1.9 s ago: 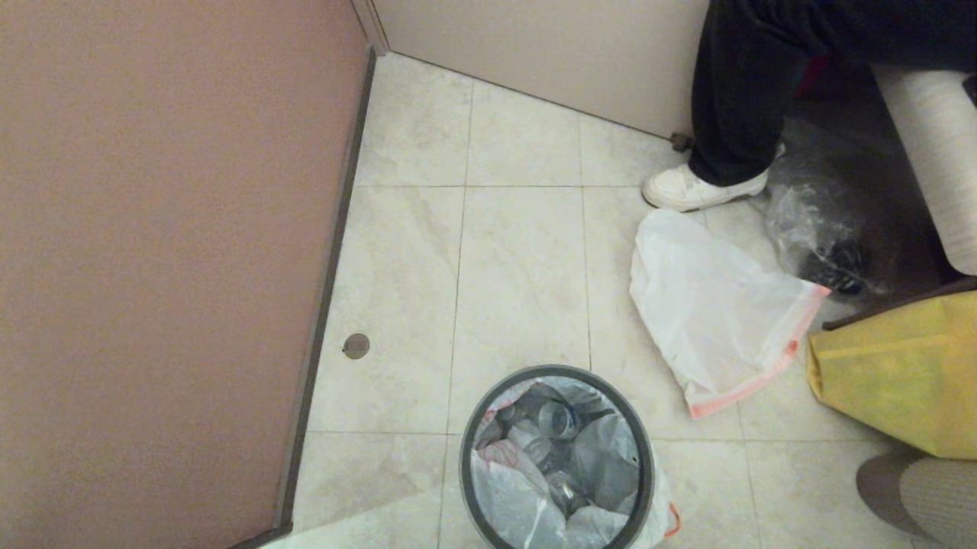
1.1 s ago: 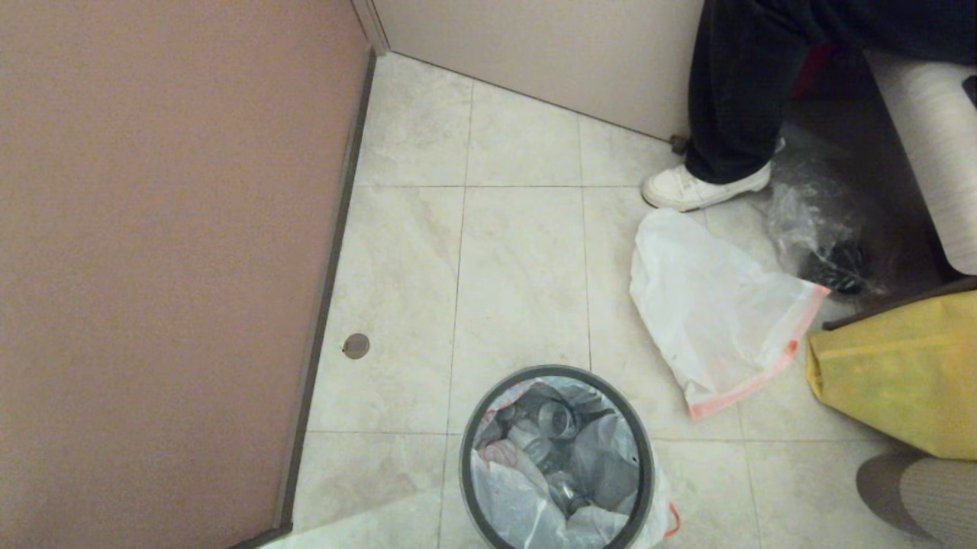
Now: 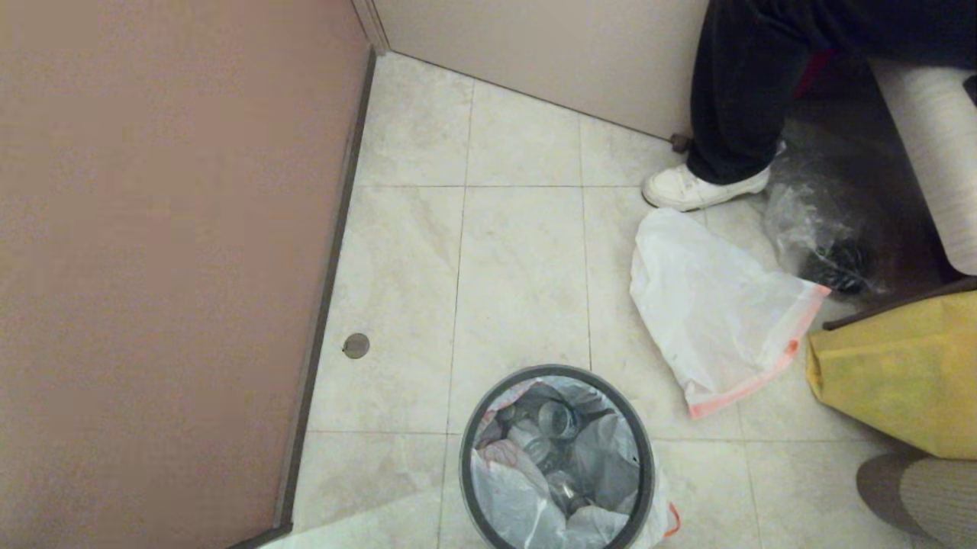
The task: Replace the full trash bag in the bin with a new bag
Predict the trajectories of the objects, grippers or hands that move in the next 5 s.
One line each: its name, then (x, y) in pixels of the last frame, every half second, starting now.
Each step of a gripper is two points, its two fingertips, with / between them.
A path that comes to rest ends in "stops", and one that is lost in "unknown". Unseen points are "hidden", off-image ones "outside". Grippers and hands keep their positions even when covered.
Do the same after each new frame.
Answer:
grey bin rim ring: (557, 462) (557, 462) (557, 462) (557, 462) (557, 462) (554, 460) (551, 455) (572, 464) (671, 476) (808, 457) (819, 479)
robot's right gripper: outside (949, 402)/(951, 402) (741, 399)/(742, 399) (646, 416)/(671, 404) (614, 434)/(662, 409) (619, 416)/(645, 403) (631, 402)/(633, 401) (650, 411)/(652, 411) (764, 423)/(766, 422) (950, 429)/(953, 428) (917, 455)/(919, 454)

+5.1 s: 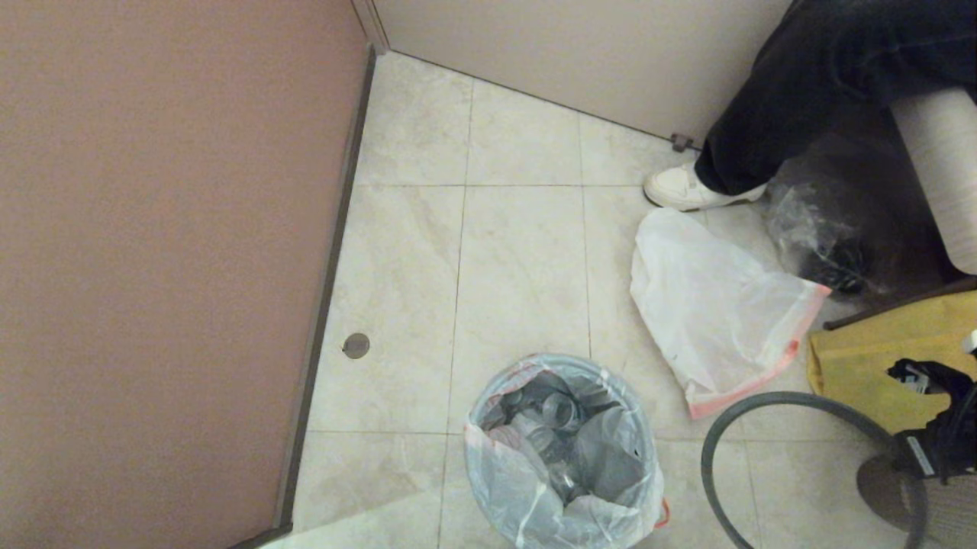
grey bin rim ring: (814, 488) (771, 490) (727, 483) (719, 481) (711, 479) stops
robot's right gripper: (903, 467)/(904, 467) (854, 491)/(855, 491) (839, 502)/(870, 505) (840, 505)/(872, 506) (802, 498)/(803, 497) (724, 500)/(725, 500) (701, 528)/(703, 528) (671, 547)/(705, 532) (654, 537)/(701, 510) (656, 536)/(707, 509) (656, 515)/(709, 491)

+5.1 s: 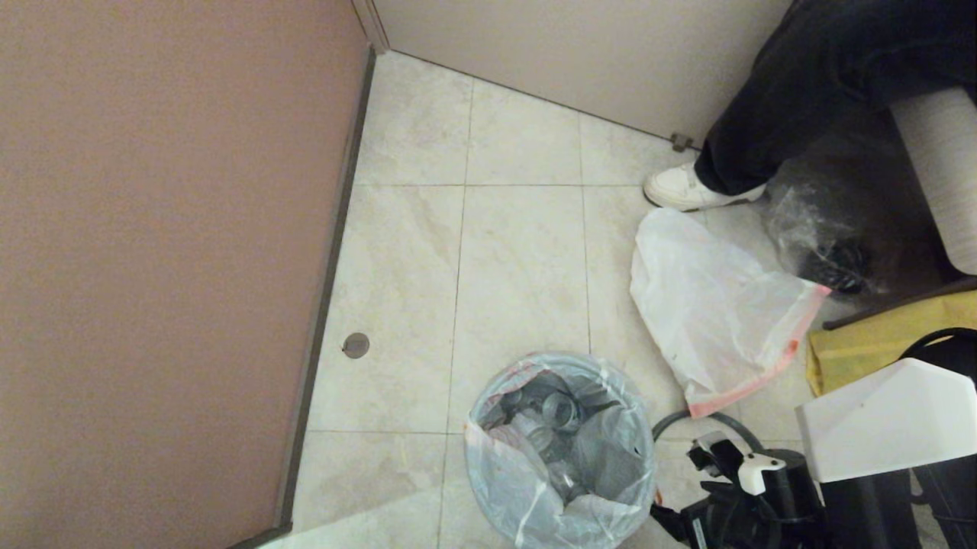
full white trash bag: (560, 451) (560, 451) (560, 451) (565, 457) (574, 468) (576, 470) (586, 468) (590, 465) (590, 459) stops
black trash bin: (559, 450) (559, 450) (559, 450) (563, 455) (571, 467) (572, 468) (584, 467) (588, 463) (589, 458) stops
robot's right gripper: (656, 511)/(710, 488) (652, 499)/(705, 476) (647, 499)/(699, 474) (650, 494)/(701, 468) (678, 454)/(732, 431) (688, 449)/(721, 434) (702, 447)/(704, 446) (701, 447)/(702, 447) (689, 434)/(690, 434) (682, 425)/(683, 425) (683, 421)/(684, 421)

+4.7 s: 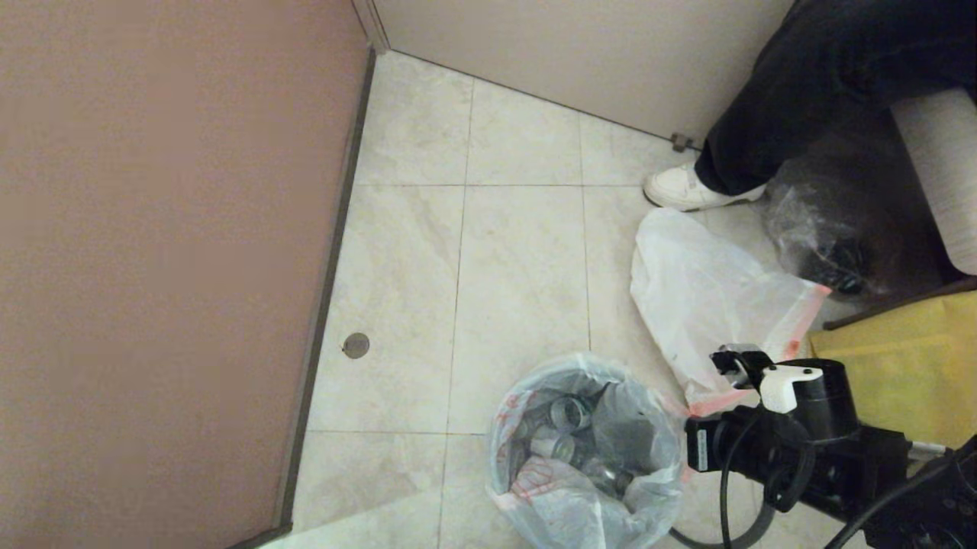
full white trash bag: (588, 456) (598, 449) (611, 442) (608, 443) (594, 459) (585, 459) (566, 463) (566, 458) (574, 449) (563, 457) (583, 430)
black trash bin: (586, 454) (595, 447) (608, 441) (607, 442) (595, 458) (586, 457) (567, 463) (568, 458) (577, 448) (565, 454) (585, 427)
robot's right gripper: (685, 423)/(686, 423) (685, 396)/(687, 396) (698, 392)/(700, 392) (669, 405)/(670, 405) (634, 449)/(636, 448) (631, 433)/(632, 433) (626, 423)/(627, 422) (625, 422)/(626, 422) (589, 425)/(590, 425) (598, 403)/(599, 402) (619, 380)/(620, 379)

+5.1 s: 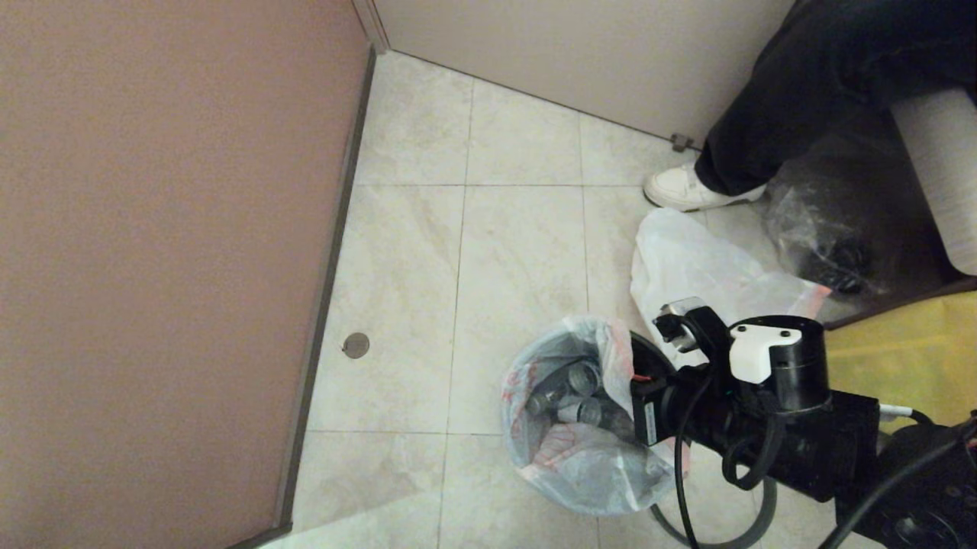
full white trash bag: (594, 416) (610, 403) (595, 409) (579, 415) (577, 420) (575, 416) (566, 403) (566, 389) (560, 375) (559, 364) (554, 367)
black trash bin: (595, 415) (617, 401) (604, 402) (588, 405) (587, 408) (587, 406) (583, 398) (584, 389) (576, 368) (570, 359) (569, 357)
robot's right gripper: (623, 377)/(624, 377) (599, 394)/(600, 393) (581, 394)/(582, 393) (569, 423)/(570, 423) (573, 391)/(575, 390) (574, 381)/(576, 380) (573, 338)/(575, 338) (569, 328)/(570, 328) (557, 324)/(559, 324) stops

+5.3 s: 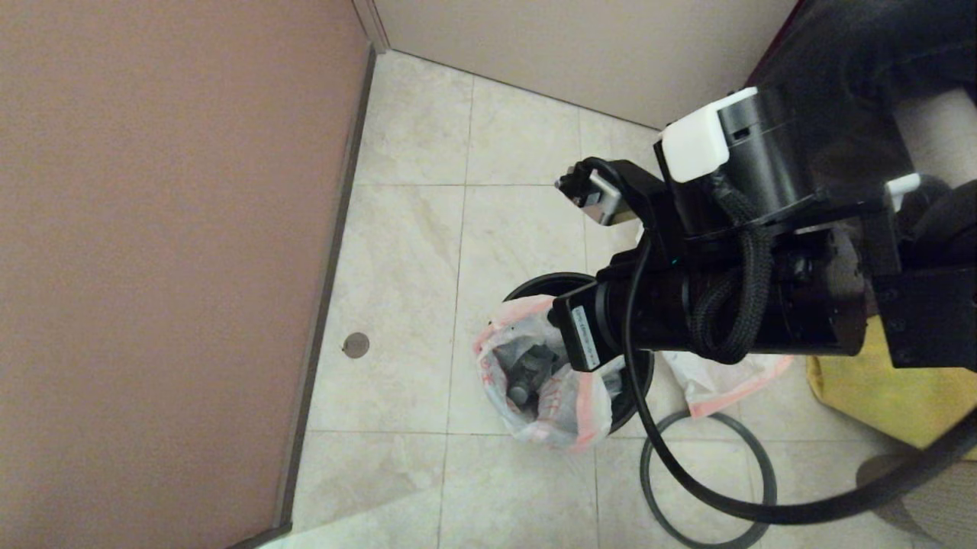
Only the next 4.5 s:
full white trash bag: (551, 371) (558, 366) (620, 339) (718, 273) (779, 252) (728, 149) (644, 162) (542, 232) (441, 303) (420, 301)
robot's right gripper: (548, 311)/(550, 310) (568, 297)/(570, 296) (688, 241)/(690, 240) (915, 10)/(916, 12) outside outside outside outside (11, 108)/(18, 107) outside

